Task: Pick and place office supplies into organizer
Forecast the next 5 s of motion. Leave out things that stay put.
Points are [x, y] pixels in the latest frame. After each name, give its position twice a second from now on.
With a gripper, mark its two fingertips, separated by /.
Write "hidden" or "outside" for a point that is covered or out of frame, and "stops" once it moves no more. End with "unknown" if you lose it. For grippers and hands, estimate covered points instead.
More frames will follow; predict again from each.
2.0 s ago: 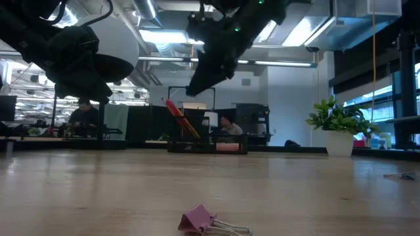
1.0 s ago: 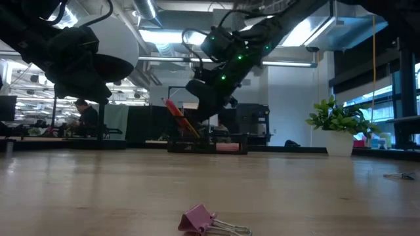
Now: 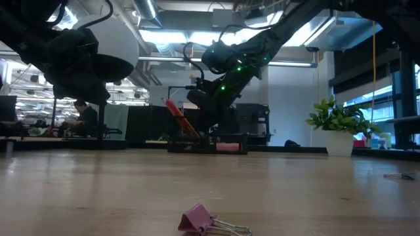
robot's left gripper: [107, 104]/[110, 99] [107, 104]/[110, 99] [107, 104]/[110, 99] [107, 104]/[110, 98] [107, 104]/[110, 98] [106, 105]/[106, 100] [104, 106]/[105, 100] [102, 107]/[102, 101] [102, 107]/[102, 101] [100, 109]/[99, 104] [100, 110]/[99, 104]
robot's right gripper: [197, 130]/[199, 130] [195, 129]/[199, 130] [193, 129]/[197, 129] [179, 113]/[186, 117] [186, 114]/[190, 123] [171, 13]/[183, 46] outside [192, 104]/[222, 119] [169, 165]/[212, 160] [171, 171]/[212, 166] [172, 232]/[210, 201]

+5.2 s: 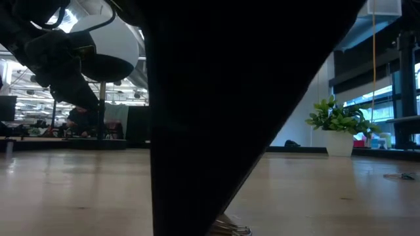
pink binder clip: [209, 221] [209, 221] [221, 216] [235, 186] [212, 146] [189, 135] [184, 115] [190, 117] hidden hidden hidden
robot's right gripper: outside/[207, 211] [182, 234]/[203, 215] [184, 231]/[196, 220] [227, 181]/[231, 176] [194, 150]/[197, 148] [183, 131]/[185, 130] [186, 112]/[188, 112] [188, 119]/[190, 119] [189, 135]/[190, 134] stops

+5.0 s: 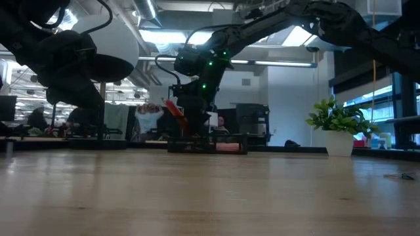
robot's right gripper: [189, 135]/[191, 134] [190, 132]/[193, 132] [203, 116]/[206, 117] [218, 79]/[219, 83] [259, 49]/[259, 53] [358, 69]/[365, 75] [406, 130]/[412, 131] [409, 153]/[414, 152] [406, 154]/[414, 152] [411, 158]/[416, 156] outside

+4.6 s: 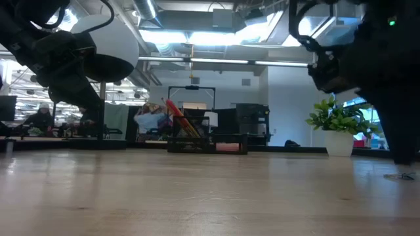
blue binder clip: [401, 176] [401, 176] [401, 176] [399, 176] [397, 176] [397, 176] [396, 177] [366, 168] [292, 147] [217, 125] hidden
robot's right gripper: [410, 166]/[414, 163] outside [416, 193]/[416, 184] [401, 190]/[402, 184] [399, 189]/[401, 183] [407, 191]/[407, 184] [409, 190]/[409, 187] [346, 160]/[348, 159] [204, 90]/[208, 92] [191, 97]/[195, 98] [194, 131]/[198, 131]

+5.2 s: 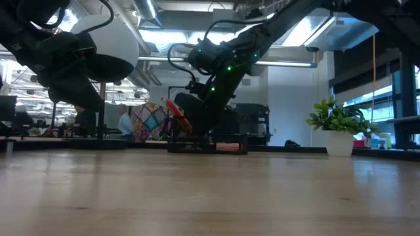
robot's right gripper: [194, 136]/[198, 136] [195, 136]/[199, 136] [195, 135]/[200, 136] [193, 133]/[199, 134] [214, 80]/[219, 85] [341, 14]/[339, 34] outside outside outside outside outside

